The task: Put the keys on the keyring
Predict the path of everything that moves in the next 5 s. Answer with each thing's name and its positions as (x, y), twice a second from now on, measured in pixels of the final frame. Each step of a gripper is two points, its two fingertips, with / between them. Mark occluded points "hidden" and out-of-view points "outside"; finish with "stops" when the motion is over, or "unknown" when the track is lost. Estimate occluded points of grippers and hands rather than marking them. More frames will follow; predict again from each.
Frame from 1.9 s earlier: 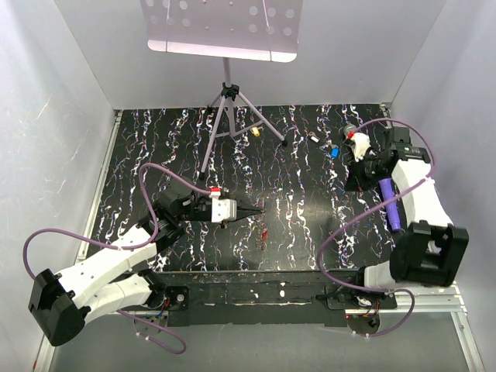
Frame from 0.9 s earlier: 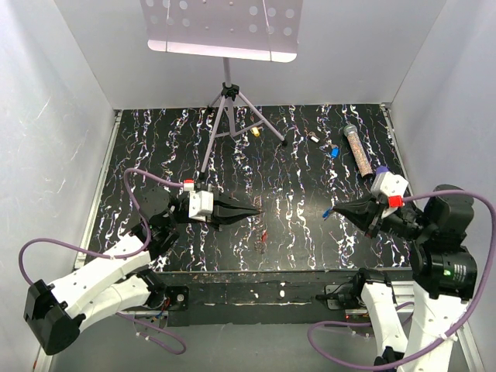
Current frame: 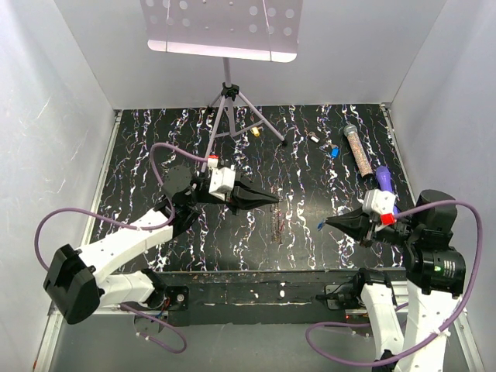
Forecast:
large metal keyring: (277, 216) (278, 223) (280, 230) (281, 230) (281, 227) (282, 226) stops
blue-tagged key: (321, 225) (316, 230) (312, 236) (299, 228) (295, 225) (295, 224) (295, 223) (296, 223) (294, 221) (293, 218) (292, 216)
red-tagged key: (281, 228) (281, 235) (281, 242) (283, 244) (283, 241) (285, 239) (286, 239) (286, 239) (286, 237) stops
robot's left gripper: (279, 198)/(279, 200) (281, 204)/(280, 206) (283, 217)/(283, 219) (285, 217)/(285, 219) (285, 214)/(285, 216) (285, 213)/(285, 214) (286, 212)/(286, 214) (285, 213)/(285, 215) (285, 209)/(285, 211) stops
robot's right gripper: (325, 219)/(325, 219) (321, 226)/(321, 226) (314, 230)/(314, 230) (297, 225)/(297, 225) (296, 221)/(296, 221) (296, 220)/(296, 220) (298, 216)/(298, 216) (299, 217)/(299, 217) (296, 218)/(296, 218) (296, 212)/(296, 212) (294, 209)/(294, 209)

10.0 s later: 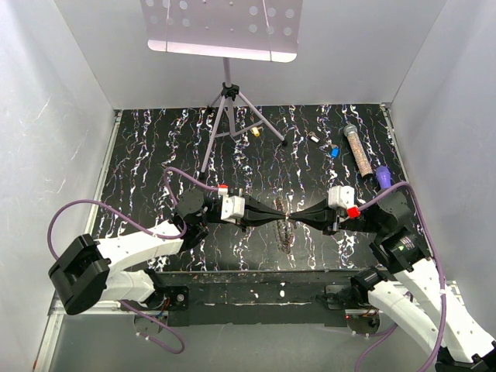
robot's left gripper: (286, 216)/(286, 218) (286, 216)/(286, 218) (286, 216)/(286, 218) (286, 216)/(286, 218) (286, 215)/(286, 218) (286, 216)/(286, 218) (286, 216)/(286, 218) (286, 216)/(286, 218) (286, 218)/(286, 220) (286, 220)/(286, 222) (279, 206)/(279, 208)

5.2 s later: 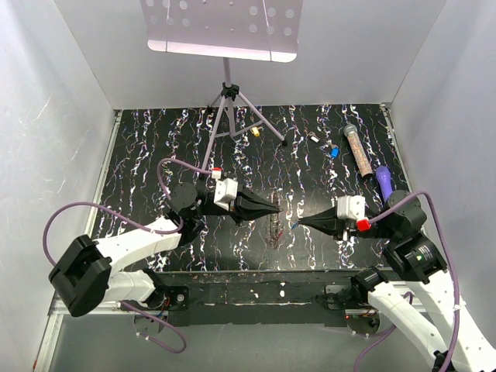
blue-tagged key: (295, 226) (295, 226) (290, 218) (288, 215) (287, 213) (285, 211) stops
red-tagged key: (279, 236) (282, 238) (284, 233) (284, 232) stops
robot's right gripper: (298, 220)/(298, 220) (296, 222)/(296, 222) (292, 213)/(292, 213) (289, 208)/(289, 208) (288, 206)/(288, 206) (287, 206)/(287, 206) stops

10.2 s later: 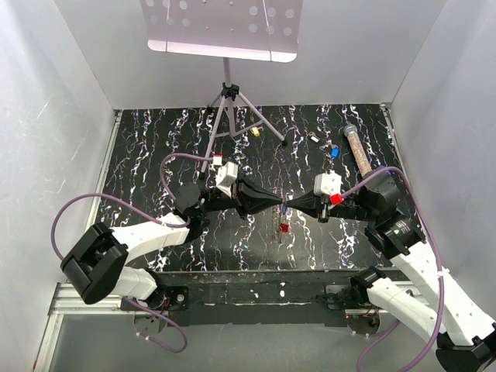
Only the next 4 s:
robot's right gripper: (285, 203)/(285, 203) (287, 209)/(288, 199) (292, 206)/(295, 193) (293, 202)/(295, 193) (292, 202)/(293, 192) (291, 196)/(292, 190) (293, 191)/(294, 184) (292, 189)/(292, 189) (292, 192)/(292, 192)

